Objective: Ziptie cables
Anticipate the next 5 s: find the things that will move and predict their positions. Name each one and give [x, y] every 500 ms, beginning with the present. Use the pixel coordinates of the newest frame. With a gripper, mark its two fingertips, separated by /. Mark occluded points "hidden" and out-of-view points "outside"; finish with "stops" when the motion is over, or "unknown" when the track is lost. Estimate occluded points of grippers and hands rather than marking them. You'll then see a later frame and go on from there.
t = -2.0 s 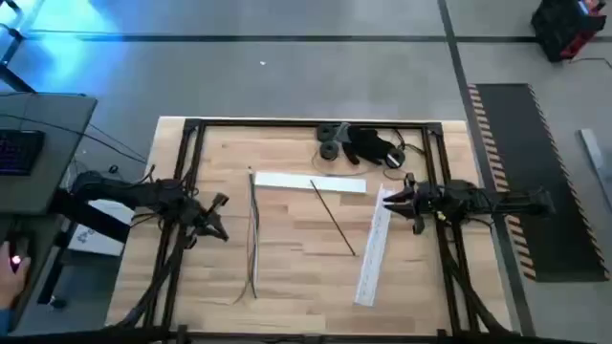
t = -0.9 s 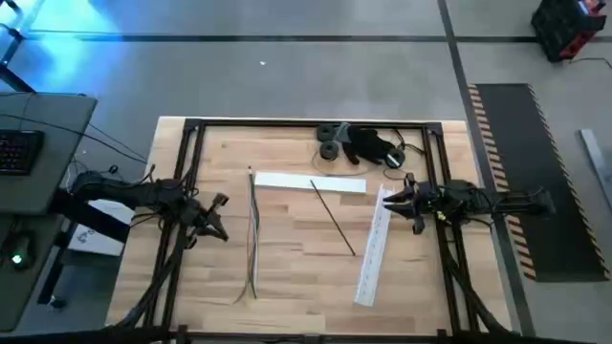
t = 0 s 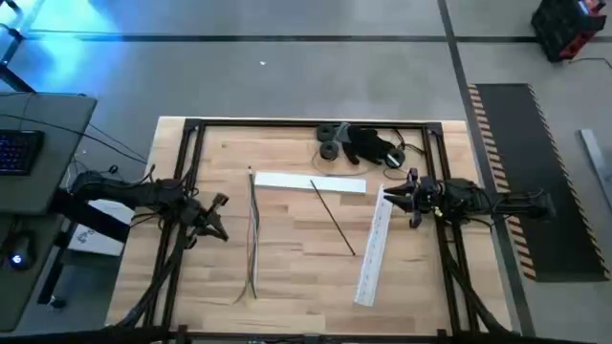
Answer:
black zip tie: [333, 218] [333, 218] [333, 218] [333, 218] [332, 217] hidden [315, 276] stops
white slotted cable duct: [375, 246] [375, 246] [375, 246] [375, 246] [375, 246] [375, 246] [375, 246] [375, 246] [372, 242] [356, 224] [340, 206]
right gripper: [383, 190]/[383, 197] [384, 187]/[385, 193] [367, 209]/[367, 216] [344, 210]/[344, 226] [331, 215]/[335, 224] [328, 245]/[330, 249] [328, 276]/[330, 284] [351, 256]/[356, 273] [362, 244]/[380, 254] [348, 223]/[360, 234] [334, 201]/[340, 214]

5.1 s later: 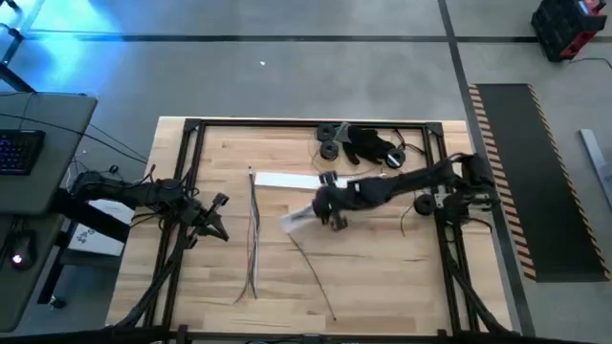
white slotted cable duct: [337, 203] [327, 206] [328, 185] [330, 177] stops
flat white duct cover: [311, 183] [314, 188] [317, 170] stops
left gripper: [227, 241]/[229, 238] [227, 241]/[229, 238] [227, 241]/[229, 238] [227, 241]/[229, 238] [227, 241]/[229, 238] [221, 232]/[223, 230] [227, 205]/[228, 202] [249, 185]/[250, 179] [251, 193]/[254, 177] [250, 195]/[257, 180] [249, 193]/[258, 187]
right gripper: [331, 197]/[336, 210] [327, 199]/[325, 212] [328, 179]/[327, 192] [320, 166]/[319, 187] [302, 207]/[306, 226] [302, 234]/[306, 250] [328, 239]/[328, 255] [344, 237]/[341, 253] stops

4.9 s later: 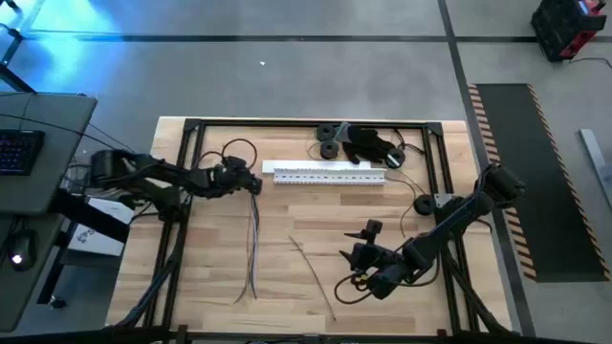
bundle of coloured cables: [253, 236] [254, 239] [270, 253] [280, 249] [280, 249] [279, 248] [297, 264] [301, 262] stops
left gripper: [248, 193]/[258, 185] [255, 194]/[258, 192] [293, 211]/[295, 208] [310, 229]/[311, 226] [309, 229]/[310, 226] [306, 227]/[307, 225] [334, 248]/[335, 246] [339, 247]/[341, 238] [298, 269]/[299, 247] [291, 266]/[290, 243] [292, 254]/[293, 240]
right gripper: [343, 234]/[338, 250] [346, 238]/[340, 253] [357, 245]/[350, 261] [358, 245]/[350, 260] [359, 244]/[351, 260] [354, 238]/[346, 253] [370, 232]/[359, 247] [371, 239]/[361, 255] [367, 243]/[359, 259] [364, 235]/[356, 251] [363, 232]/[355, 249]

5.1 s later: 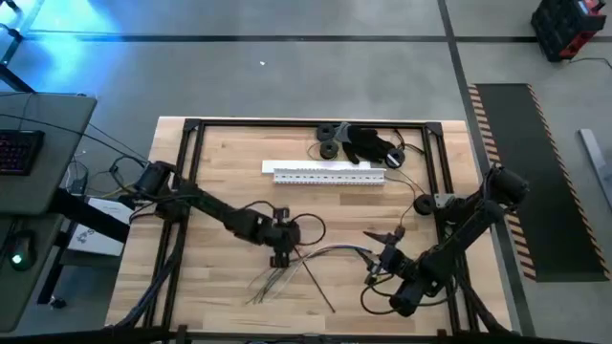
black zip tie: [310, 272] [320, 272] [322, 268] [323, 263] [324, 260] [323, 260] [323, 260] [326, 254] [328, 247] [329, 242] [330, 237]
left gripper: [292, 251]/[294, 239] [315, 239]/[316, 235] [312, 246]/[313, 241] [309, 253]/[310, 246] [307, 258]/[307, 250] [304, 256]/[305, 248] [304, 256]/[305, 248] [307, 258]/[307, 249] [313, 262]/[314, 253] [321, 268]/[322, 257] [328, 273]/[328, 261]
right gripper: [362, 231]/[355, 248] [362, 231]/[355, 248] [348, 248]/[345, 262] [333, 264]/[335, 276] [321, 279]/[327, 289] [320, 289]/[326, 294] [321, 290]/[324, 292] [320, 276]/[322, 279] [322, 271]/[323, 274] [324, 269]/[325, 271] [325, 267]/[326, 269]

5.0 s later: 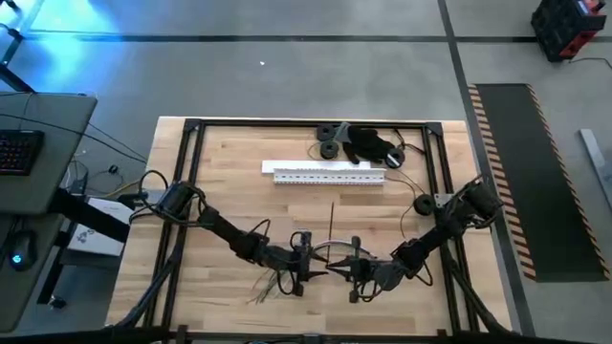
right gripper: [325, 267]/[326, 269] [328, 264]/[328, 267] [328, 256]/[330, 260] [334, 232]/[334, 238] [333, 226]/[334, 233] [334, 223]/[333, 235] [331, 241]/[329, 251] [327, 258]/[326, 263] [327, 263]/[327, 266] [328, 264]/[328, 267] [329, 260]/[329, 263]

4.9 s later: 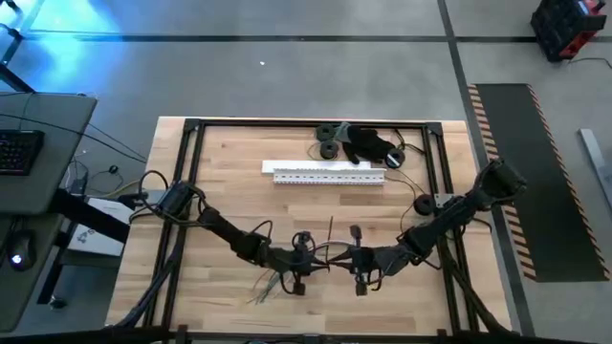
left gripper: [329, 267]/[329, 265] [329, 264]/[329, 262] [329, 265]/[329, 261] [330, 267]/[328, 260] [333, 269]/[332, 253] [334, 269]/[328, 245] [334, 266]/[330, 245] [333, 266]/[330, 245] [333, 267]/[330, 249] [333, 267]/[331, 257] [333, 268]/[332, 265]
right gripper: [327, 260]/[327, 263] [338, 258]/[338, 266] [334, 260]/[333, 266] [329, 262]/[329, 266] [327, 263]/[327, 266] [328, 261]/[327, 265] [330, 257]/[329, 263] [330, 262]/[330, 266] [330, 259]/[330, 262] [329, 251]/[330, 254] [329, 244]/[330, 247]

